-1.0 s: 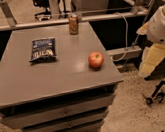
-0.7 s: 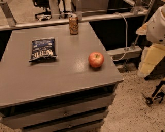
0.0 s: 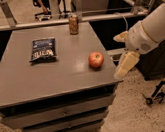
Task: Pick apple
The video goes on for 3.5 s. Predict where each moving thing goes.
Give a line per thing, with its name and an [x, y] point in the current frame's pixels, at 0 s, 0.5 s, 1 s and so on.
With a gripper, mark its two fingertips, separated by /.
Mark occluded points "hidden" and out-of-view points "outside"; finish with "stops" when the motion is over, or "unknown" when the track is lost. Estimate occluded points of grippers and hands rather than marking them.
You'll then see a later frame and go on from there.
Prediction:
red apple: [96, 60] [96, 60] [96, 60] [96, 60] [96, 60] [96, 57] [96, 56] [96, 56]
robot gripper: [117, 77]/[114, 39] [105, 77]/[105, 42] [98, 75]/[101, 43] [93, 73]/[96, 43] [89, 73]/[94, 46] [88, 68]/[91, 49] [88, 66]/[90, 49] [89, 64]/[90, 48]

